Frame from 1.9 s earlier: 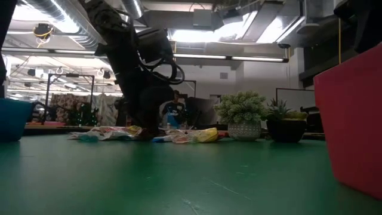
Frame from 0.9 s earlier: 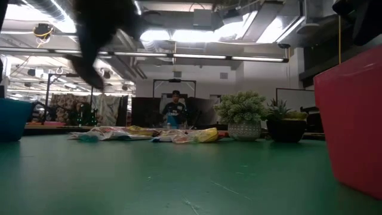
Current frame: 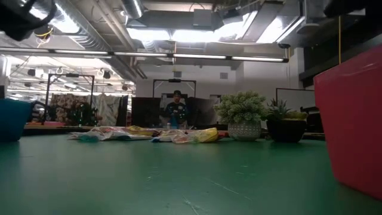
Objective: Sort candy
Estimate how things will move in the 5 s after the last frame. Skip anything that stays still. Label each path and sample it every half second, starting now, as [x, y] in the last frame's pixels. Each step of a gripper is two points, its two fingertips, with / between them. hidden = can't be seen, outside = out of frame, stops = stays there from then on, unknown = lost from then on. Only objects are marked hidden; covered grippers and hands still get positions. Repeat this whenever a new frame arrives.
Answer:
green candy in clear wrapper: [192, 136] [192, 136] [192, 136] [192, 136] [192, 136] [192, 136] [191, 136] [189, 136] [187, 135] [186, 134] [179, 125]
yellow candy packet: [205, 135] [205, 135] [205, 135] [205, 135] [205, 135] [205, 135] [205, 135] [204, 135] [202, 136] [201, 135] [197, 136]
orange candy in clear wrapper: [180, 137] [180, 137] [180, 137] [180, 137] [180, 137] [180, 137] [180, 137] [178, 137] [176, 137] [172, 137] [167, 138]
robot's left gripper: outside outside outside outside [49, 51]/[44, 52] [52, 51]/[47, 51] [52, 51]/[47, 51] [52, 51]/[48, 50] [52, 51]/[48, 50] [52, 51]/[48, 50] [69, 46]/[68, 42]
robot's right gripper: outside outside outside/[283, 11] [250, 16]/[250, 32] [200, 76]/[210, 78] [197, 122]/[206, 118] [192, 123]/[201, 119] [188, 133]/[198, 128] [190, 132]/[194, 130] [189, 131]/[190, 131] [184, 108]/[184, 108]

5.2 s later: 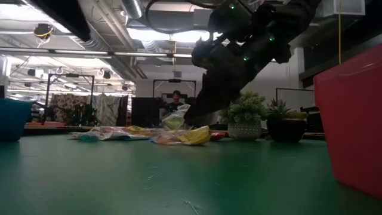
green candy in clear wrapper: [175, 120] [141, 48] hidden hidden hidden hidden hidden hidden hidden hidden hidden
robot's left gripper: [88, 41]/[86, 36] [93, 45]/[90, 42] [77, 56]/[70, 59] [87, 60]/[82, 65] [91, 62]/[87, 68] [91, 62]/[88, 68] [89, 65]/[85, 69] [103, 68]/[106, 70] [122, 80]/[131, 83] [120, 113]/[130, 116] [109, 133]/[119, 136]
robot's right gripper: [183, 107]/[183, 107] [152, 28]/[152, 28] outside outside outside outside outside outside outside [338, 15]/[311, 26] [307, 26]/[289, 35]

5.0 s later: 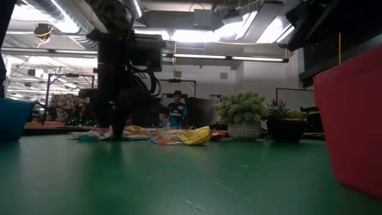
white candy packet: [115, 133] [113, 132] [130, 118] [70, 80] hidden hidden hidden hidden hidden hidden hidden
robot's left gripper: [108, 133]/[118, 137] [109, 136]/[114, 138] [128, 122]/[132, 122] [72, 82]/[73, 82] outside outside outside outside outside outside outside
robot's right gripper: [306, 26]/[289, 34] [304, 21]/[287, 30] [304, 21]/[287, 30] [304, 21]/[287, 30] [304, 20]/[288, 31] [302, 18]/[287, 30] [301, 16]/[286, 28] [277, 26]/[267, 35] [227, 68]/[230, 70] [204, 104]/[211, 106] [198, 123]/[205, 124]

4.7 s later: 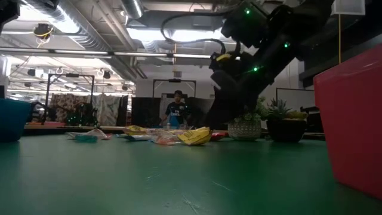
robot's left gripper: outside outside [2, 63]/outside [24, 60]/[20, 50] [60, 54]/[61, 41] [64, 51]/[66, 37] [94, 53]/[102, 42] [105, 75]/[108, 75] [112, 87]/[104, 87] [92, 115]/[79, 117] [101, 133]/[92, 138]
robot's right gripper: [202, 115]/[209, 116] [200, 127]/[205, 127] [201, 124]/[201, 124] [252, 23]/[252, 23] outside outside outside outside outside outside outside

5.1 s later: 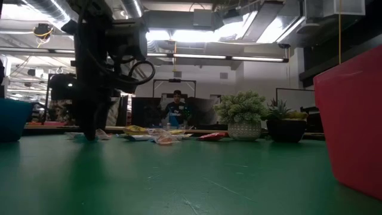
teal candy in clear wrapper: [87, 136] [92, 121] [96, 106] [101, 90] hidden hidden hidden hidden hidden hidden hidden
robot's left gripper: [102, 134]/[94, 138] [98, 136]/[95, 138] [123, 133]/[123, 133] [120, 88]/[120, 84] outside stops

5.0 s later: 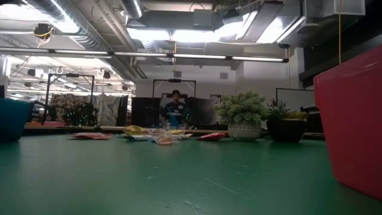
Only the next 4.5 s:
orange candy in clear wrapper: [165, 138] [165, 138] [165, 138] [165, 138] [165, 138] [165, 138] [165, 140] [166, 140] [186, 89] [152, 3]
robot's left gripper: outside outside outside [198, 65]/[197, 58] [174, 101]/[168, 101] [170, 125]/[164, 127] [166, 141]/[160, 143] [163, 143]/[161, 143] [195, 98]/[194, 96] outside
robot's right gripper: outside outside outside outside outside outside outside/[361, 43] [310, 31]/[294, 40] [274, 38]/[266, 44] [276, 38]/[267, 44]

